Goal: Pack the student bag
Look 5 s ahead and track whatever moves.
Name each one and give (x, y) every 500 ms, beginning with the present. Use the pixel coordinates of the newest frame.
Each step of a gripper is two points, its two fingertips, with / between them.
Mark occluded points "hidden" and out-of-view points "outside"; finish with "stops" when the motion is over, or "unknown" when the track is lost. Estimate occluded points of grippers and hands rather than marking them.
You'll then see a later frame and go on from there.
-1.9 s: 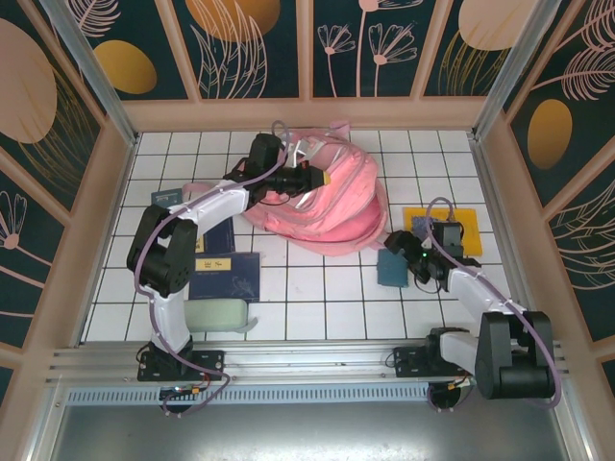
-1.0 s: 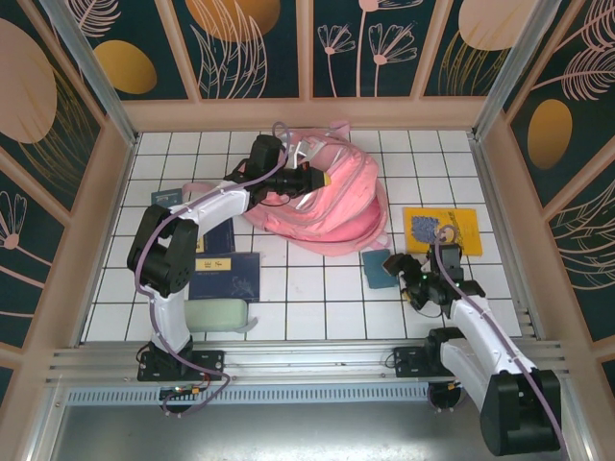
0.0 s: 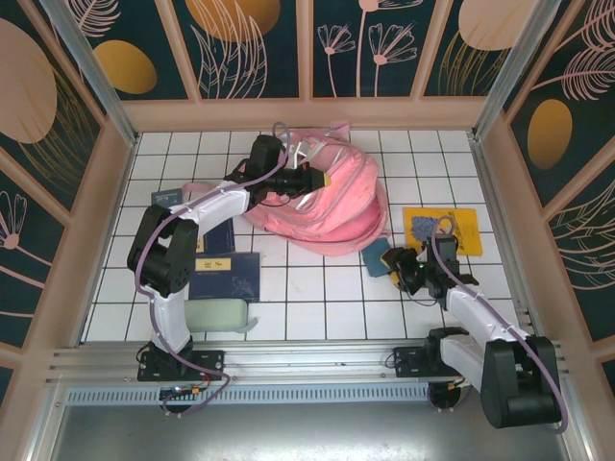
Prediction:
teal wallet: (379, 257) (383, 251) (386, 248) (404, 236) (381, 224) (341, 212) hidden hidden hidden hidden hidden
robot's left gripper: (329, 182)/(329, 182) (331, 184)/(331, 184) (331, 184)/(332, 184) (328, 176)/(329, 176) (317, 148)/(317, 148) (315, 144)/(315, 144) (315, 142)/(315, 142) (314, 141)/(314, 140) (313, 140)/(314, 140) (309, 138)/(309, 138) (302, 138)/(303, 138)
robot's right gripper: (382, 259)/(389, 272) (388, 253)/(391, 258) (390, 253)/(391, 254) (409, 242)/(409, 243) (416, 199)/(416, 200) (346, 204)/(346, 205) (300, 195)/(300, 195) (305, 186)/(318, 198) (348, 196)/(364, 206) (300, 262)/(314, 242) (257, 302)/(259, 275)

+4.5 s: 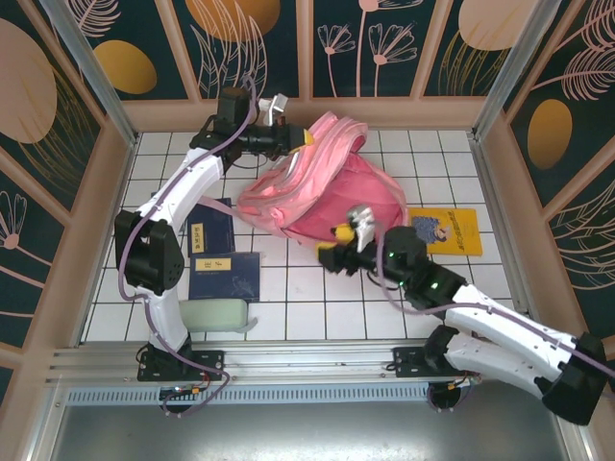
pink backpack: (323, 188) (317, 189) (311, 190) (306, 190) (306, 189) (306, 188) (302, 185) (298, 182) (304, 185) (307, 187) (308, 189)
pale green pencil case: (215, 315) (213, 315) (210, 315) (209, 314) (215, 303) (228, 290) (290, 243) (341, 198) (308, 204) (287, 202) (284, 201)
robot's left gripper: (311, 139)/(311, 139) (302, 136)/(303, 136) (303, 149)/(303, 148) (303, 149)/(303, 148) (302, 148)/(302, 148) (301, 147)/(301, 147) (287, 138)/(287, 138) (286, 137)/(286, 137) (297, 137)/(297, 137) (298, 137)/(299, 137) (303, 140)/(303, 139)
robot's right gripper: (316, 243)/(332, 230) (263, 301)/(267, 274) (233, 313)/(232, 282) (233, 330)/(230, 296) (228, 319)/(228, 297) (246, 309)/(248, 286) (311, 273)/(324, 255) (345, 224)/(365, 218) (315, 209)/(333, 199) (307, 227)/(320, 210) (286, 219)/(304, 193)

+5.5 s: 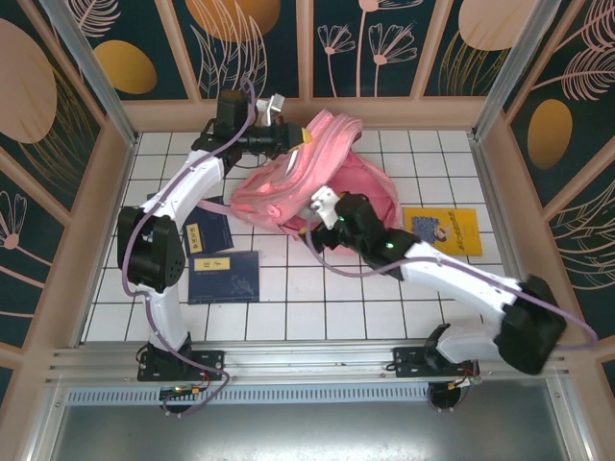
pink backpack: (316, 185) (303, 182) (298, 181) (296, 181) (296, 181) (289, 178) (280, 175) stops
yellow picture book: (442, 231) (442, 231) (442, 231) (442, 231) (417, 238) (382, 254) (357, 269) (357, 269) (356, 268) (354, 268) (351, 264)
robot's left gripper: (309, 137)/(309, 137) (313, 149)/(314, 148) (297, 152)/(310, 147) (286, 138)/(302, 132) (290, 140)/(303, 135) (301, 151)/(315, 146) (326, 231)/(339, 228) (322, 248)/(336, 245) (324, 256)/(337, 253) stops
robot's right gripper: (306, 227)/(333, 201) (404, 165)/(437, 179) (437, 177)/(462, 199) (465, 195)/(486, 216) (445, 205)/(465, 223) (384, 229)/(408, 242) (378, 254)/(401, 267) (377, 260)/(399, 274) (373, 260)/(392, 273) (374, 263)/(389, 272) (384, 266)/(385, 267)

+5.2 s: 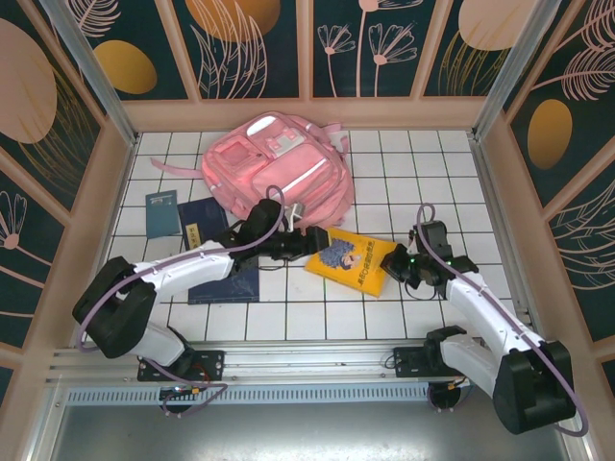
yellow picture book: (350, 261) (354, 256) (356, 256) (351, 265) (359, 225) (360, 178) (359, 167) (360, 168) (362, 172) (376, 183) (410, 209)
robot's left gripper: (315, 248)/(331, 242) (308, 269)/(324, 256) (322, 260)/(327, 254) (321, 258)/(324, 255) (334, 214)/(336, 212) (329, 160)/(331, 159) (330, 159)/(332, 157) (332, 170)/(333, 168) (330, 171)/(331, 169) (319, 181)/(333, 173) (309, 177)/(333, 186)
robot's right gripper: (382, 265)/(383, 265) (378, 261)/(379, 262) (379, 262)/(380, 262) (383, 258)/(399, 285) (383, 223)/(401, 246) (384, 204)/(390, 229) (388, 193)/(380, 219) (390, 192)/(382, 206) (387, 179)/(382, 190) (396, 184)/(397, 187) (420, 212)/(423, 215)

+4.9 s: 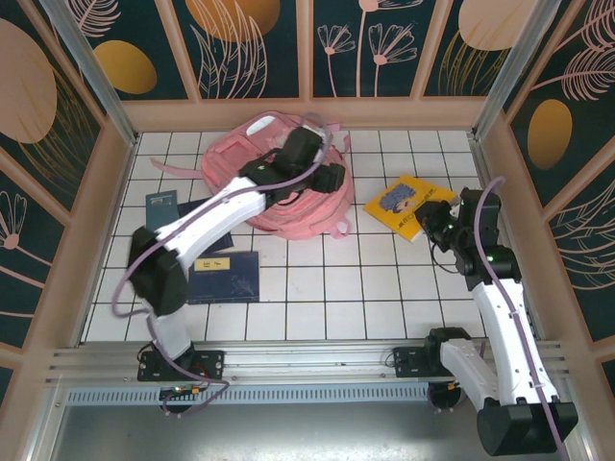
pink backpack: (280, 175) (280, 175) (282, 176) (285, 178) (288, 180) (302, 187) (313, 188) stops
pale green pencil case: hidden hidden hidden hidden (287, 206) (305, 215) (319, 216) (326, 214) hidden hidden hidden
yellow picture book: (410, 207) (411, 217) (401, 216) (388, 213) (376, 210) (344, 195) hidden hidden hidden hidden hidden
robot's left gripper: (312, 166)/(337, 172) (298, 185)/(319, 198) (298, 188)/(310, 196) (305, 183)/(305, 184) (285, 146)/(286, 146) (296, 144)/(296, 144) (310, 137)/(311, 137) (315, 132)/(315, 132) (308, 124)/(311, 122) (248, 147)/(268, 139) (188, 272)/(206, 245)
robot's right gripper: (419, 209)/(422, 213) (421, 219)/(423, 223) (413, 229)/(415, 232) (409, 226)/(412, 230) (384, 211)/(387, 214) (351, 199)/(354, 201) (328, 170)/(330, 173) (310, 161)/(322, 175) (364, 158)/(380, 172) (343, 186)/(362, 190) (245, 235)/(264, 227)

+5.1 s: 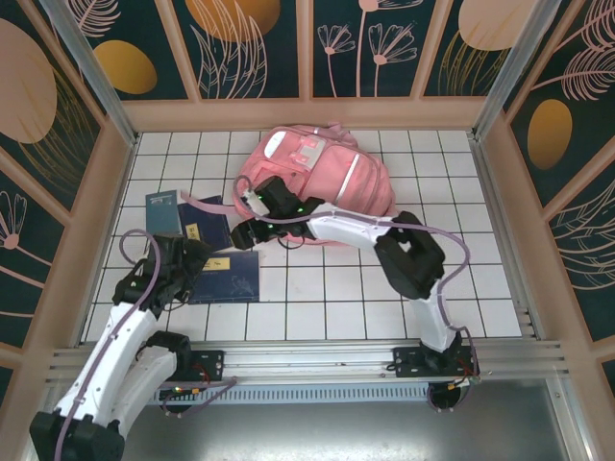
navy book with yellow label: (224, 278) (224, 278) (216, 291) (213, 292) (215, 289) (239, 249) (249, 242) (244, 226) (241, 215) (241, 212) (237, 198)
navy book with yellow label: (206, 227) (206, 227) (206, 227) (206, 227) (206, 227) (212, 216) stops
robot's left gripper: (186, 281)/(201, 252) (197, 310)/(208, 281) (197, 310)/(210, 283) (198, 309)/(212, 282) (200, 300)/(215, 273) (191, 263)/(209, 236) (214, 257)/(226, 233) (221, 222)/(224, 204) (221, 204)/(220, 200) (217, 191)/(218, 190) (205, 177)/(204, 175)
robot's right gripper: (235, 240)/(254, 231) (231, 263)/(247, 253) (235, 278)/(242, 276) (233, 277)/(235, 277) (236, 279)/(236, 279) (255, 243)/(255, 243) (262, 236)/(262, 237) (262, 216)/(262, 217) (260, 215)/(260, 215) (275, 207)/(288, 212) (286, 196)/(297, 215)

